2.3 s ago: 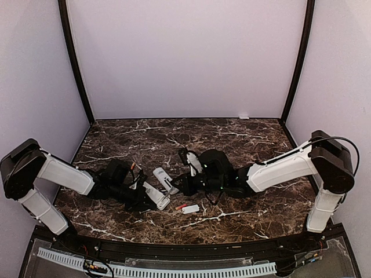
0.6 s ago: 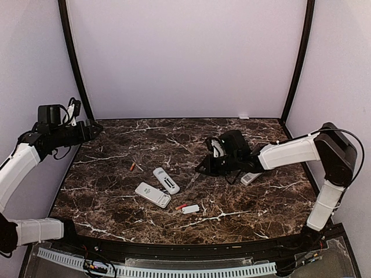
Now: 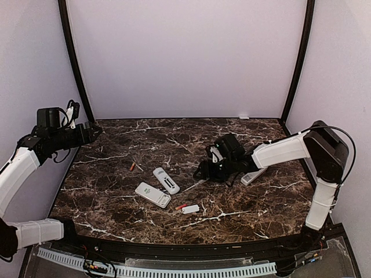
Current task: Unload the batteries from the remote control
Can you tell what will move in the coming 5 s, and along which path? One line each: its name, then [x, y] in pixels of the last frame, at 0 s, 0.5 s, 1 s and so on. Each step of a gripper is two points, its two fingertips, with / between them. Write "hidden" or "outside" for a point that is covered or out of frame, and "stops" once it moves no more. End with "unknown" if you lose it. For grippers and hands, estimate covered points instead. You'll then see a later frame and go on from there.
long white remote with QR label: [254, 174] [254, 174] [254, 174] [254, 174] [253, 174] [253, 174] [235, 160] [198, 169] [185, 177] [179, 183] [178, 183]
white rectangular battery cover: [261, 169] [261, 169] [261, 169] hidden hidden hidden [233, 148] [190, 157] [176, 166] [169, 172] [167, 174]
robot's left gripper: [88, 134]/[101, 130] [88, 134]/[101, 130] [86, 134]/[99, 129] [86, 134]/[99, 130] [86, 134]/[99, 130] [87, 134]/[99, 130] [112, 142]/[123, 140] [147, 157]/[156, 155] [156, 165]/[163, 163] [158, 171]/[164, 168] [159, 174]/[162, 173]
robot's right gripper: [194, 176]/[206, 178] [205, 174]/[224, 173] [234, 159]/[256, 163] [247, 167]/[267, 173] [247, 171]/[261, 175] [249, 170]/[257, 172] [235, 154]/[242, 154] [192, 169]/[198, 165] [174, 183]/[179, 177] [170, 187]/[176, 181] [170, 188]/[175, 181]

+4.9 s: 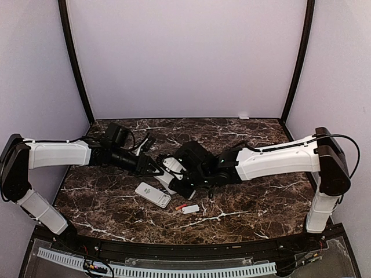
long white remote with QR label: [178, 183] [178, 185] [177, 185] [176, 185] [176, 186] [176, 187] [178, 189] [181, 192] [178, 201] [173, 213] [170, 221]
white rectangular battery cover: [167, 174] [165, 176] [163, 177] [162, 178] [161, 179] [159, 177] [154, 174] [140, 159] [133, 165] [129, 178] [126, 187]
orange battery: hidden hidden hidden hidden hidden hidden hidden [172, 185] [168, 194] [162, 207] [159, 216]
robot's left gripper: [159, 174]/[163, 173] [159, 175]/[162, 174] [157, 171]/[159, 171] [155, 175]/[161, 171] [159, 180]/[163, 177] [152, 173]/[155, 172] [151, 170]/[151, 170] [134, 151]/[135, 150] [119, 172]/[119, 171] [116, 179]/[120, 173] [107, 178]/[117, 167]
robot's right gripper: [170, 187]/[175, 180] [172, 189]/[177, 181] [170, 187]/[175, 179] [171, 190]/[176, 182] [171, 189]/[175, 181] [173, 190]/[177, 182] [175, 192]/[179, 184] [178, 194]/[183, 186] [169, 214]/[173, 206] [165, 225]/[167, 217] [169, 225]/[171, 217]

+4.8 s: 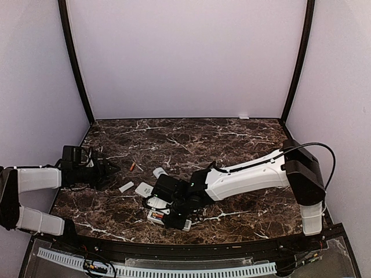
clear-handled screwdriver: hidden hidden hidden [197, 186] [198, 186] [198, 187] [193, 177] [177, 173] [173, 178] stops
robot's left gripper: [111, 179]/[119, 168] [106, 172]/[116, 162] [114, 155]/[124, 148] [114, 147]/[125, 142] [109, 146]/[122, 143] [108, 146]/[121, 143] [123, 152]/[132, 148] [149, 161]/[151, 161] [160, 167]/[160, 169] stops
robot's right gripper: [167, 225]/[170, 218] [167, 228]/[172, 212] [188, 181]/[198, 171] [203, 179]/[210, 171] [203, 185]/[210, 177] [202, 191]/[204, 188] [199, 184]/[201, 182] [180, 178]/[181, 176] [173, 181]/[173, 180] stops

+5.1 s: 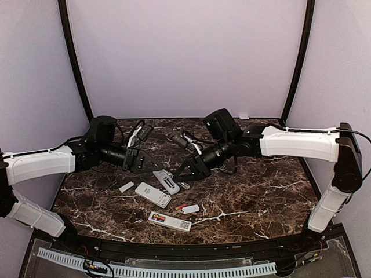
clear-handled screwdriver: [174, 178] [175, 162] [172, 155] [170, 151] [168, 151] [173, 152] [185, 179] [181, 208] [178, 212] [178, 216] [178, 216]
robot's left gripper: [162, 168]/[162, 168] [163, 156]/[163, 156] [160, 148]/[160, 148] [159, 147]/[159, 147] [158, 146]/[158, 146] [152, 159]/[154, 155] [144, 191]/[150, 188] [144, 208]/[150, 207] [145, 213]/[150, 211] stops
robot's right gripper: [174, 180]/[175, 178] [183, 160]/[190, 155] [182, 153]/[186, 151] [179, 155]/[181, 153] [178, 154]/[179, 154] [185, 156]/[186, 156] [194, 183]/[196, 183] [187, 208]/[189, 208] [183, 212]/[185, 213] [183, 214]/[185, 215] [181, 214]/[183, 215]

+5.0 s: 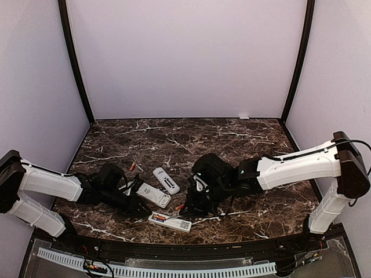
long white remote with QR label: [170, 222] [170, 222] [170, 222] [170, 222] [170, 222] [170, 222] [171, 221] [172, 221] [172, 221] [173, 221] [171, 214]
clear-handled screwdriver: [178, 216] [178, 216] [178, 216] [178, 214] [178, 213] [178, 213] [179, 214] [179, 214] [179, 214] [179, 214] [176, 208]
robot's left gripper: [147, 214]/[151, 213] [147, 216]/[151, 215] [149, 216]/[152, 215] [150, 216]/[152, 215] [150, 215]/[152, 215] [151, 216]/[153, 215] [151, 217]/[153, 216] [151, 219]/[153, 218] [151, 219]/[153, 219] stops

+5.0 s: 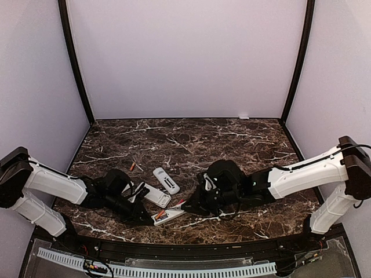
clear-handled screwdriver: [176, 208] [175, 199] [174, 201] [173, 205] [172, 210] [174, 209] [179, 203] [177, 207] stops
orange battery: [159, 214] [161, 216] [161, 216] [162, 217] [162, 217] [175, 238] [185, 256] stops
red battery: [179, 203] [174, 199] stops
robot's left gripper: [152, 223]/[153, 222] [153, 225]/[155, 224] [149, 215]/[153, 215] [148, 215]/[152, 215] [148, 215]/[152, 214] [149, 216]/[153, 215] [148, 221]/[154, 220] [150, 223]/[153, 222] stops
robot's right gripper: [182, 208]/[184, 209] [177, 198]/[179, 199] [176, 193]/[179, 194] [175, 207]/[177, 207] [174, 211]/[176, 211] [176, 210]/[178, 210] [181, 200]/[183, 200] [179, 207]/[182, 206] stops

